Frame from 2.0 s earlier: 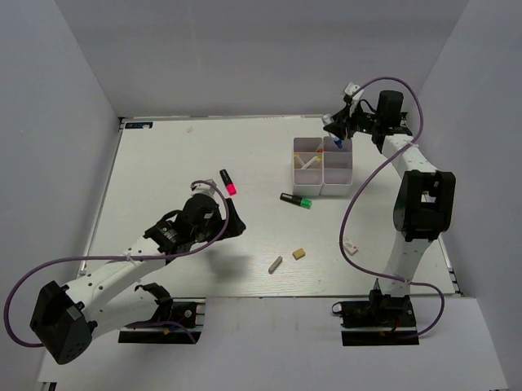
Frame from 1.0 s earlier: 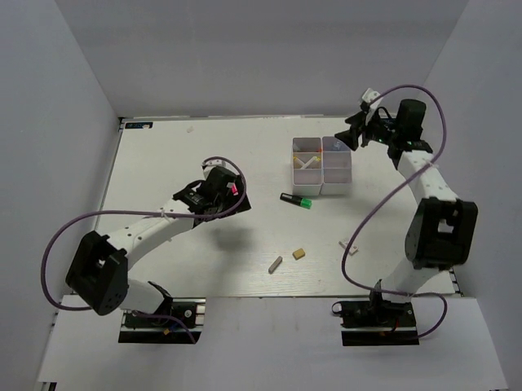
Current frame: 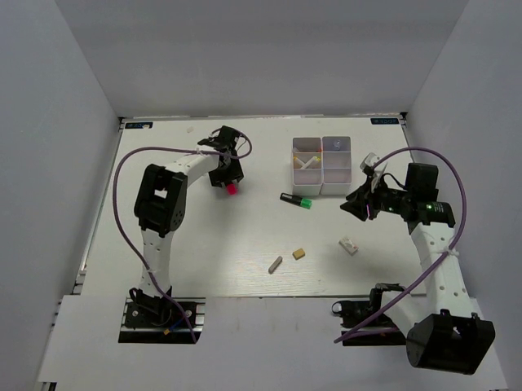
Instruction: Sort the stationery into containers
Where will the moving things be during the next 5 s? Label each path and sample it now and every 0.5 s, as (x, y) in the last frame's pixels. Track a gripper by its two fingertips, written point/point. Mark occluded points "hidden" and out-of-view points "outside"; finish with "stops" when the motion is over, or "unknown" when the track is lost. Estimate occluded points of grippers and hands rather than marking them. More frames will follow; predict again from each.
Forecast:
pink-capped black highlighter: (228, 182) (230, 182) (263, 153) (320, 141) (337, 139) (342, 147) (340, 146) (337, 160) (337, 165) stops
robot's left gripper: (221, 185)/(236, 181) (227, 182)/(233, 181) (262, 153)/(268, 152) (320, 138)/(324, 141) (336, 138)/(340, 142) (340, 147)/(344, 150) (338, 145)/(342, 148) (336, 144)/(342, 150) (337, 145)/(344, 151) (277, 156)/(295, 171) (218, 227)/(237, 228)
robot's right gripper: (341, 205)/(346, 198) (339, 209)/(345, 201) (348, 198)/(348, 198) (362, 189)/(362, 189) (366, 189)/(366, 189) (367, 190)/(367, 190) (366, 193)/(366, 193) (366, 194)/(366, 194) (351, 201)/(361, 196) (325, 223)/(330, 206) (308, 213)/(313, 197)

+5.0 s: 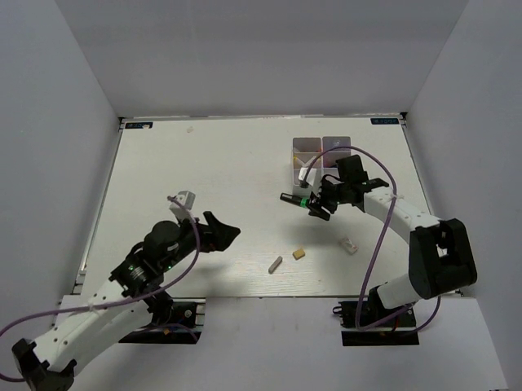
green-capped black highlighter: (295, 200) (295, 200) (295, 200) (295, 200) (292, 206) (293, 214) (319, 175) (339, 153) (337, 154) (334, 157) (338, 164)
robot's left gripper: (219, 227)/(239, 228) (215, 237)/(235, 234) (215, 237)/(235, 234) (215, 238)/(236, 234) (215, 238)/(236, 234) (216, 238)/(236, 234) (230, 245)/(250, 246) (236, 244)/(256, 246) (235, 246)/(254, 249) (234, 250)/(254, 253) (239, 245)/(259, 250)
robot's right gripper: (309, 213)/(313, 197) (301, 213)/(305, 198) (300, 210)/(306, 195) (299, 209)/(304, 199) (300, 212)/(302, 207) (303, 224)/(304, 218) (324, 185)/(327, 180) (356, 160)/(359, 154) (356, 164)/(358, 158) (353, 165)/(354, 159) (351, 163)/(352, 152)

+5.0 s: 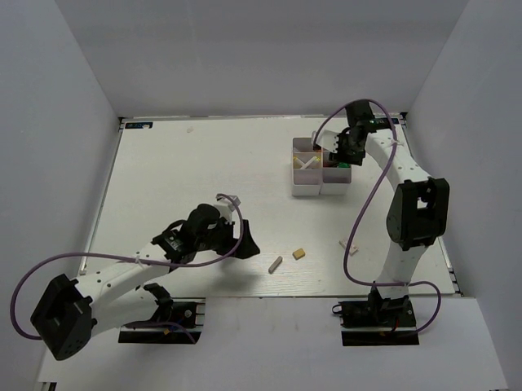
robot's left gripper: (239, 245)/(259, 250) (259, 241)/(277, 250) (275, 262)/(284, 266) (276, 262)/(280, 264) (302, 195)/(307, 196) (300, 167)/(304, 169) (304, 168)/(308, 171) (303, 169)/(312, 176) (257, 186)/(281, 193) (218, 234)/(242, 233) (216, 239)/(239, 237)
robot's right gripper: (351, 163)/(352, 152) (349, 161)/(349, 161) (334, 218)/(343, 208) (329, 225)/(343, 209) (331, 230)/(336, 222) (337, 222)/(337, 222) (336, 223)/(341, 218) (331, 230)/(339, 219) (323, 253)/(322, 236) (307, 257)/(302, 240) (302, 257)/(299, 248)

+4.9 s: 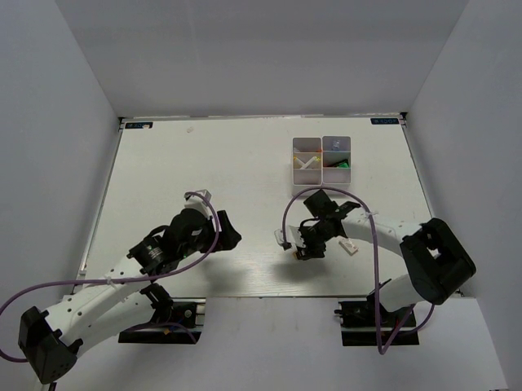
small tan eraser: (299, 254) (295, 227) (299, 185) hidden (312, 183) stops
robot's left gripper: (216, 237)/(240, 236) (215, 240)/(239, 238) (216, 242)/(239, 240) (217, 242)/(239, 240) (217, 242)/(240, 240) (221, 243)/(244, 241) (222, 244)/(244, 242) (220, 246)/(242, 244) stops
robot's right gripper: (303, 259)/(298, 246) (297, 237)/(297, 232) (309, 183)/(310, 178) (307, 180)/(311, 170) (317, 171)/(317, 171) (335, 243)/(345, 227) (342, 253)/(353, 239) (348, 244)/(350, 242) (339, 197)/(341, 194) (333, 173)/(335, 170) (331, 181)/(338, 168)

